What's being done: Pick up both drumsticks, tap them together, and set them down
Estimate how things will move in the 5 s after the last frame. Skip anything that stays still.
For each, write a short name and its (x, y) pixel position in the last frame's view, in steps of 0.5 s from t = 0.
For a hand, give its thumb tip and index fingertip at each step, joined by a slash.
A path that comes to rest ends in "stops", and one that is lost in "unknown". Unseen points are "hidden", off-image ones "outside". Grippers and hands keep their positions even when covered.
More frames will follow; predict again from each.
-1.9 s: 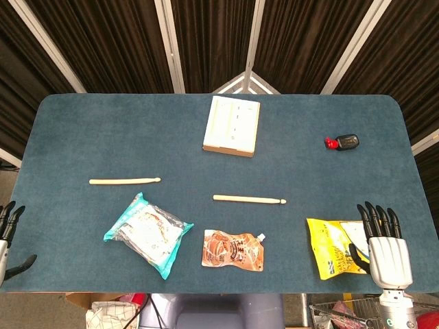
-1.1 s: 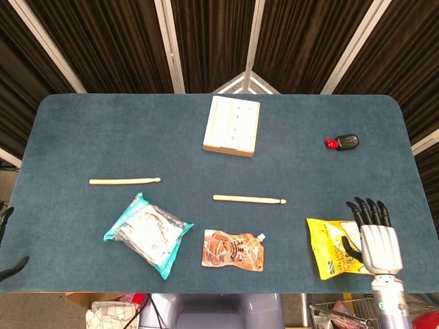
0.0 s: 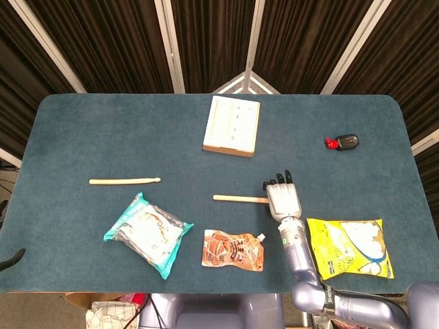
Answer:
wooden drumstick: (250, 199) (250, 199) (250, 199) (250, 200) (250, 201) (250, 200) (250, 201) (248, 201) (235, 198) (234, 175) (244, 156)
left robot hand: (25, 249)/(8, 200) (26, 247)/(9, 199) (27, 247)/(10, 198) (28, 247)/(11, 198) (28, 247)/(12, 198) (29, 247)/(14, 199) (29, 247)/(14, 199) (30, 247)/(14, 199) (28, 244)/(10, 195) (41, 226)/(34, 179) (63, 199)/(64, 161)
right robot hand: (269, 205)/(264, 188) (263, 203)/(259, 188) (258, 203)/(253, 190) (254, 203)/(250, 192) (254, 204)/(250, 194) (254, 204)/(250, 195) (253, 204)/(250, 195) (250, 205)/(246, 195) (239, 203)/(236, 192) (235, 181)/(235, 170) (241, 161)/(243, 150)

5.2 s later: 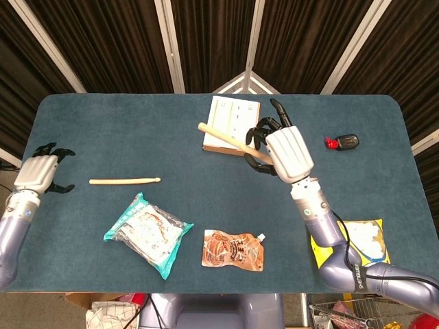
wooden drumstick: (125, 181) (125, 181) (125, 181) (125, 181) (125, 181) (124, 184) (123, 184) (120, 185) (116, 180) (118, 170) (130, 163)
wooden drumstick: (249, 150) (264, 151) (278, 152) (284, 151) (286, 150) (287, 151) (288, 151) (288, 151) (287, 151) (283, 149) (272, 143)
left robot hand: (73, 186)/(75, 154) (91, 185)/(93, 161) (103, 188)/(105, 170) (115, 188)/(116, 174) (118, 188)/(119, 178) (116, 189)/(115, 181) (113, 190)/(113, 183) (110, 189)/(110, 182) (106, 186)/(107, 178) (107, 176)/(107, 168) (117, 167)/(115, 159)
right robot hand: (246, 155)/(248, 144) (256, 153)/(259, 142) (266, 152)/(269, 141) (271, 151)/(274, 140) (273, 150)/(276, 140) (274, 150)/(278, 141) (275, 151)/(278, 141) (275, 151)/(279, 141) (275, 151)/(278, 141) (271, 149)/(275, 139) (264, 144)/(267, 135)

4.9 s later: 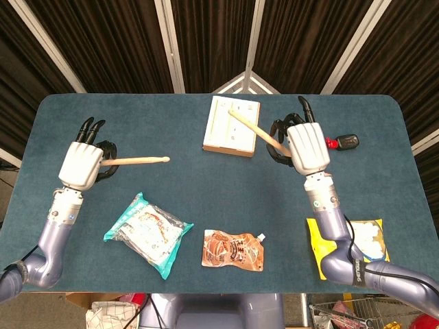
wooden drumstick: (128, 162) (140, 164) (159, 160) (179, 159) (187, 157) (185, 156) (181, 153) (167, 157) (135, 167) (108, 169) (116, 171)
wooden drumstick: (277, 145) (251, 138) (231, 143) (215, 145) (205, 150) (206, 150) (210, 149) (224, 147) (253, 148) (262, 163) (257, 167)
left robot hand: (115, 167)/(113, 158) (130, 170)/(125, 161) (153, 168)/(148, 160) (173, 168)/(167, 162) (182, 167)/(175, 161) (181, 166)/(174, 160) (176, 164)/(168, 159) (161, 167)/(154, 162) (127, 175)/(121, 168) (97, 175)/(94, 168) (105, 176)/(106, 167)
right robot hand: (268, 145)/(271, 136) (248, 143)/(250, 133) (232, 149)/(233, 138) (219, 152)/(219, 141) (210, 157)/(210, 144) (212, 158)/(212, 145) (214, 156)/(216, 146) (226, 154)/(228, 144) (253, 154)/(254, 144) (262, 168)/(263, 159) (258, 172)/(258, 164)

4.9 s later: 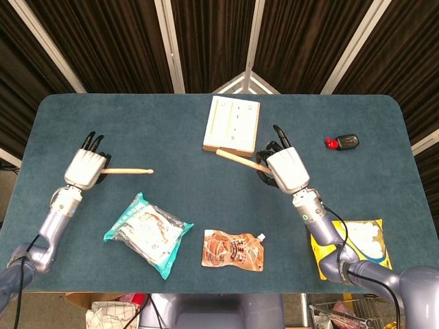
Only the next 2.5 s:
wooden drumstick: (257, 166) (257, 171) (251, 184) (244, 180) (241, 175) (241, 175)
left robot hand: (104, 175)/(106, 167) (107, 176)/(109, 167) (107, 178)/(110, 169) (107, 179)/(112, 162) (100, 184)/(105, 150) (65, 219)/(58, 173)
right robot hand: (258, 171)/(259, 162) (257, 176)/(257, 168) (257, 188)/(249, 178) (257, 188)/(249, 173) (266, 185)/(261, 150) (292, 191)/(298, 149)

